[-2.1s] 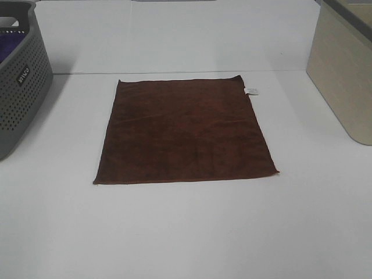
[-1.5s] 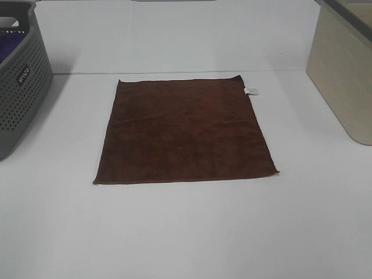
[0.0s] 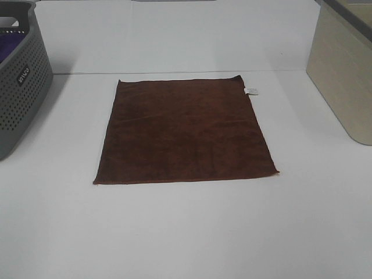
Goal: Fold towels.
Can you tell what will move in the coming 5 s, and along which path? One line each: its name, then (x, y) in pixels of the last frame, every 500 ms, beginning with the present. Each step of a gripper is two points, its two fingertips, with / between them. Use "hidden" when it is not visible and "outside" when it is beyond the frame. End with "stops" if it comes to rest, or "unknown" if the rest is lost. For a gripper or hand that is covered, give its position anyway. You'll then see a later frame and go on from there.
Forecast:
brown towel: (184, 132) (184, 132) (184, 132) (184, 132) (184, 132) (184, 132) (184, 132) (184, 132) (184, 134) (183, 139) (183, 144)
left gripper: outside outside outside outside outside (61, 133)/(30, 151) (84, 139)/(54, 159) (104, 140)/(78, 160) (111, 146)/(91, 163) (112, 161)/(100, 172) (113, 176)/(109, 181)
right gripper: outside outside outside outside outside (291, 106)/(332, 119) (277, 120)/(311, 136) (268, 136)/(296, 151) (264, 150)/(285, 162) (261, 164)/(273, 173) (257, 179)/(262, 184)

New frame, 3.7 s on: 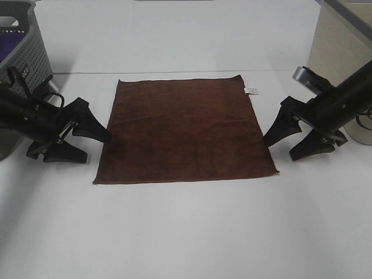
brown towel: (184, 132) (183, 137) (183, 141) (183, 153) (183, 165) (180, 146) (178, 133) (179, 134) (178, 133) (172, 132) (166, 130)
left gripper: (110, 138)/(87, 158) (111, 153)/(95, 167) (113, 168)/(104, 176) (111, 189)/(108, 193) (105, 199)/(102, 203) (110, 148)/(107, 152) (114, 110)/(111, 114) (121, 112)/(113, 117) (123, 110)/(104, 117) (118, 111)/(105, 117) (112, 113)/(106, 116)
right gripper: (266, 142)/(291, 156) (262, 157)/(280, 167) (259, 171)/(268, 178) (260, 193)/(262, 197) (267, 205)/(269, 209) (254, 147)/(257, 150) (243, 110)/(245, 113) (240, 115)/(246, 120) (241, 115)/(257, 123) (247, 116)/(270, 124) (253, 118)/(282, 126)

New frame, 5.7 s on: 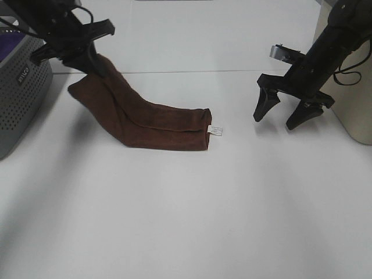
brown towel: (138, 115) (168, 124) (173, 125) (176, 124) (176, 125) (178, 126) (181, 126) stops
left gripper: (105, 73)/(102, 76) (181, 101)/(177, 104) (204, 88)/(183, 97) (184, 72)/(153, 85) (150, 72)/(119, 81) (146, 78)/(114, 85) (144, 80)/(113, 87) (130, 64)/(95, 69) (112, 42)/(74, 44) outside outside
right gripper: (256, 119)/(289, 127) (256, 119)/(289, 127) (249, 114)/(280, 125) (221, 90)/(246, 108) (188, 78)/(208, 102) (185, 92)/(205, 114) (202, 100)/(227, 116) (226, 88)/(258, 100) (262, 79)/(301, 88) (314, 102)/(363, 105) outside

